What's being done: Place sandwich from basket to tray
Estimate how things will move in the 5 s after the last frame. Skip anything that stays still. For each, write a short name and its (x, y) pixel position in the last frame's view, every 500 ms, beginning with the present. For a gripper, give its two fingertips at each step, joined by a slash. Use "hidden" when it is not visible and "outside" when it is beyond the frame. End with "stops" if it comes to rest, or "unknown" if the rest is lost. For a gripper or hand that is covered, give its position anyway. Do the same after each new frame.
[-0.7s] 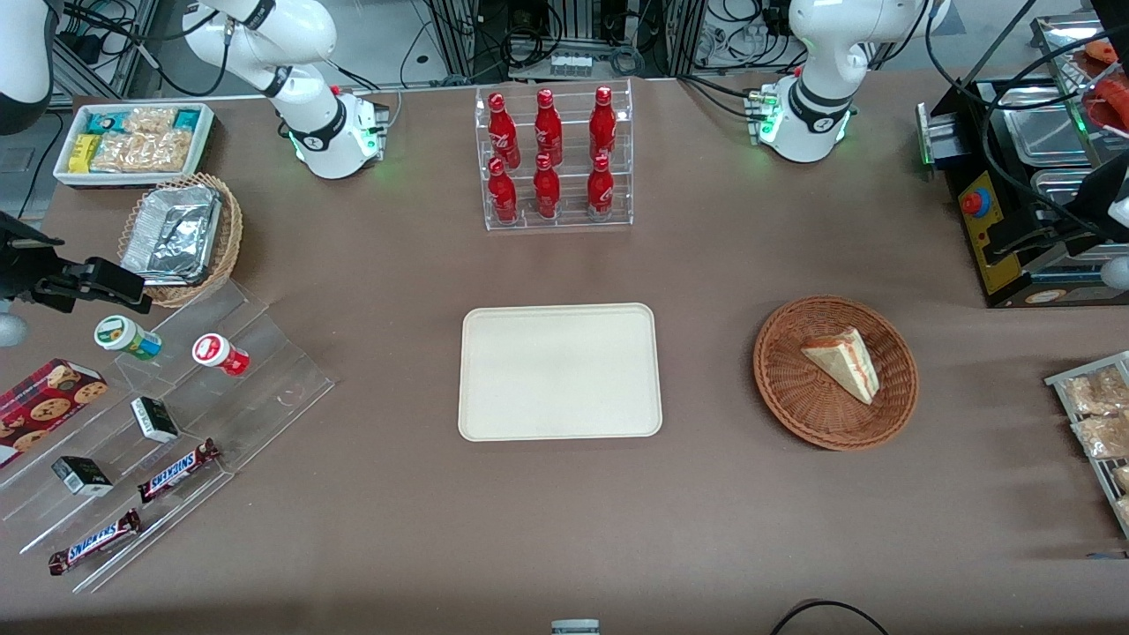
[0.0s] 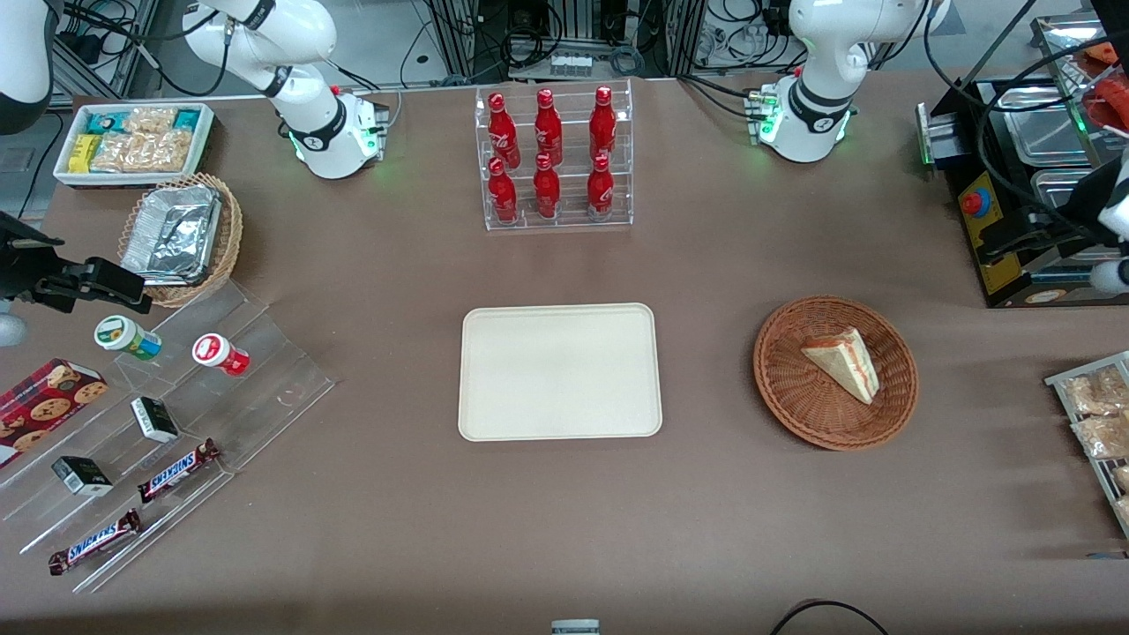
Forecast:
triangular sandwich: (845, 362) (845, 362) (845, 362) (845, 362) (845, 362) (845, 363) (845, 364) (846, 367) (843, 371) (793, 375) (698, 375)
gripper: (983, 257)/(1057, 249) (940, 299)/(1004, 290) (917, 337)/(964, 310) (872, 348)/(908, 315) (843, 354)/(874, 318) (831, 364)/(860, 329) (824, 364)/(851, 333) (832, 356)/(843, 344) (851, 355)/(857, 349) (778, 354)/(786, 349) (695, 342)/(704, 339)

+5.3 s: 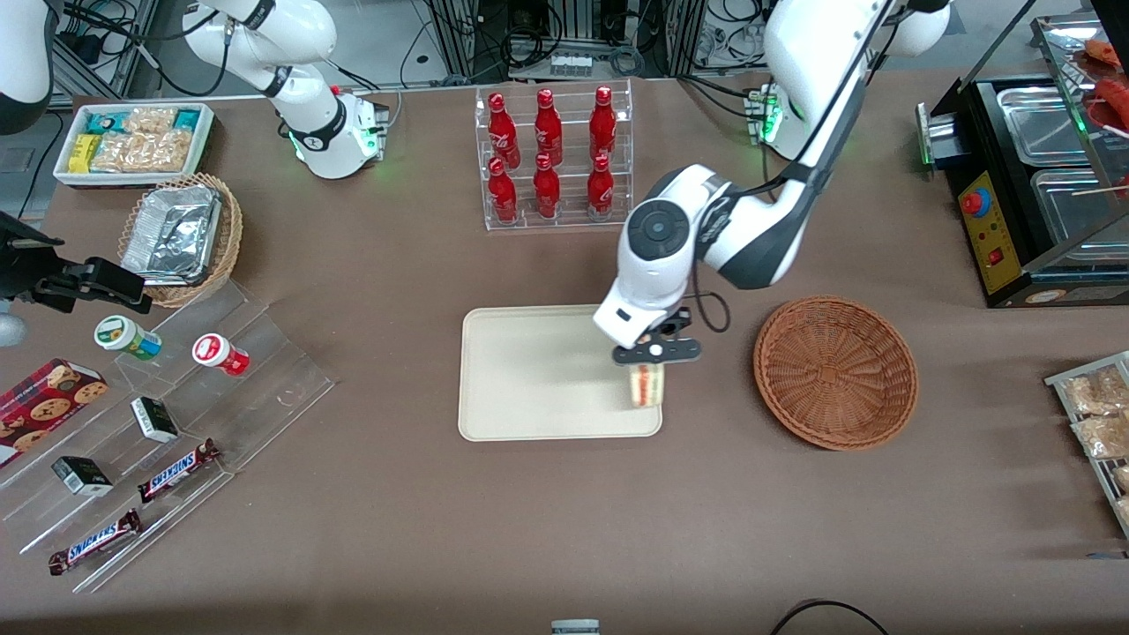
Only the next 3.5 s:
triangular sandwich: (646, 374) (613, 371) (605, 377) stops
gripper: (644, 340)/(653, 339) (615, 337)/(624, 337) (607, 349)/(616, 349) (596, 350)/(612, 351) (582, 357)/(628, 358) (601, 383)/(653, 380) (702, 402)/(761, 394) (822, 365)/(886, 357)

